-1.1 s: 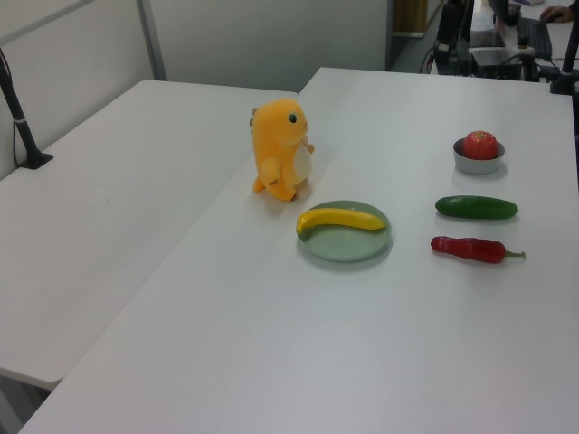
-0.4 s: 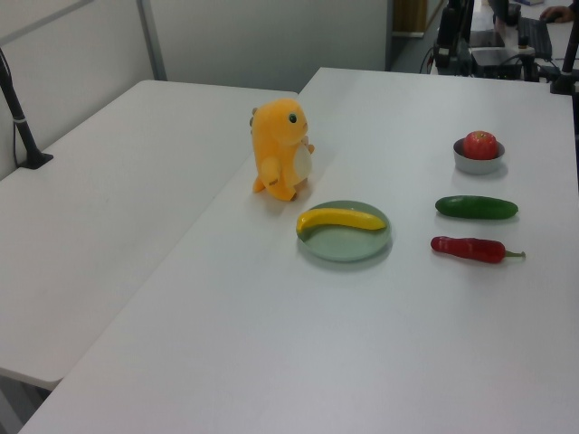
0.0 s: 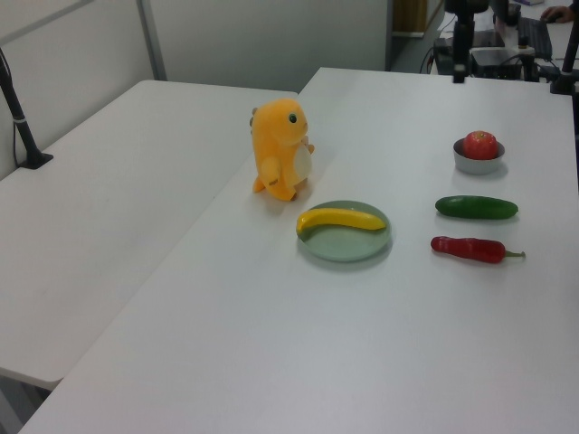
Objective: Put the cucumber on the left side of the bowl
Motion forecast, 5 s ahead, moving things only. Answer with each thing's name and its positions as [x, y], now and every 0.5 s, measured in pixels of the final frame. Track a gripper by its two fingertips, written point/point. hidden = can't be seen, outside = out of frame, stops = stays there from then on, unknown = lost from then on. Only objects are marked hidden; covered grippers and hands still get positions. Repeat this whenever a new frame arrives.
green cucumber: [477, 207] [477, 207] [477, 207] [477, 207] [477, 207] [476, 207] [475, 190] [472, 139] [476, 103] [476, 103] [472, 136]
gripper: [463, 69]/[459, 84] [487, 112]/[492, 127] [487, 153]/[493, 172] [484, 181]/[490, 202] [484, 196]/[490, 216] [486, 203]/[489, 214] [484, 196]/[487, 206] [483, 133]/[484, 142] [487, 102]/[488, 110] [486, 102]/[488, 110] [483, 134]/[484, 143]

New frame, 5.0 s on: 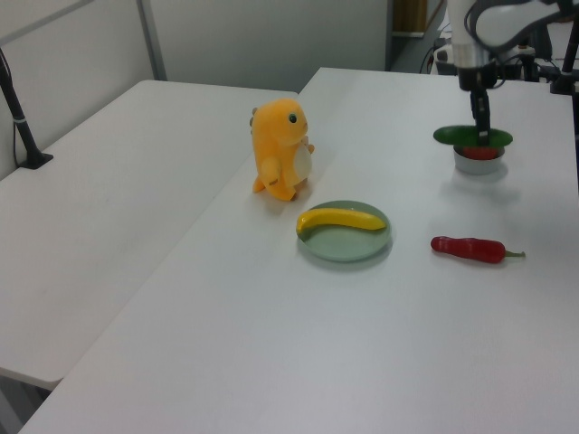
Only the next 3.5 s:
green cucumber: [472, 137] [469, 159] [469, 162] [471, 176] stops
gripper: [483, 135]/[484, 143] [478, 158]/[480, 167] [479, 159]/[480, 169] [478, 154]/[481, 169] [474, 141]/[476, 157] [470, 75]/[468, 89] [465, 40]/[454, 52] [444, 49]/[431, 61]

